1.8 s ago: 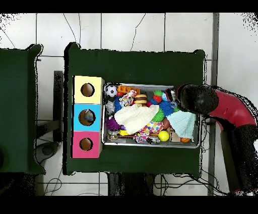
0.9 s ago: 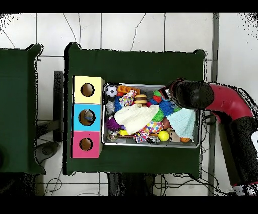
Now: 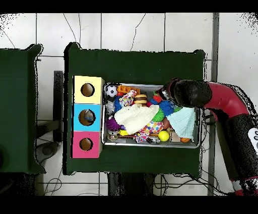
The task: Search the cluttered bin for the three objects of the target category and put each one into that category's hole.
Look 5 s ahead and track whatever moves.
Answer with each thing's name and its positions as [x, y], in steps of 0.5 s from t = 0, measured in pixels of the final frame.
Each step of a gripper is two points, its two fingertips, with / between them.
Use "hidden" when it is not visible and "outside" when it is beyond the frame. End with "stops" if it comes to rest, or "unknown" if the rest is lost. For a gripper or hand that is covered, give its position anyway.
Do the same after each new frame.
gripper: [160, 90]/[167, 85] [165, 91]/[171, 85] [174, 91]/[180, 84] [178, 91]/[184, 85] [178, 91]/[183, 85] [175, 93]/[180, 87] [169, 95]/[174, 89] [162, 95]/[167, 90] [160, 96]/[165, 90] [162, 96]/[167, 90] [170, 99]/[174, 94]

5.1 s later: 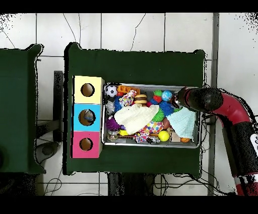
small clear plastic bottle: [177, 105] [177, 105] [177, 105] [177, 105] [177, 105] [177, 105] [177, 105] [180, 105] [183, 107] [183, 111] [181, 113]
gripper: [170, 100]/[175, 94] [173, 104]/[178, 99] [173, 105]/[178, 100] [173, 105]/[178, 100] [175, 103]/[176, 102] [175, 102]/[176, 101] [176, 102]/[177, 101] [180, 102]/[181, 101] [183, 105]/[184, 104] [182, 109]/[183, 108] [180, 111]/[182, 110]

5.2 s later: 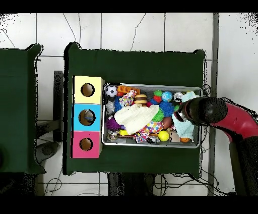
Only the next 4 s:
small clear plastic bottle: [180, 114] [175, 118] [166, 120] [158, 122] hidden hidden hidden hidden hidden
gripper: [180, 111]/[181, 110] [177, 113]/[178, 112] [169, 116]/[170, 115] [161, 120]/[162, 119] [155, 119]/[156, 119] [149, 120]/[151, 119] [139, 122]/[141, 121] [127, 121]/[129, 121] [116, 121]/[117, 121]

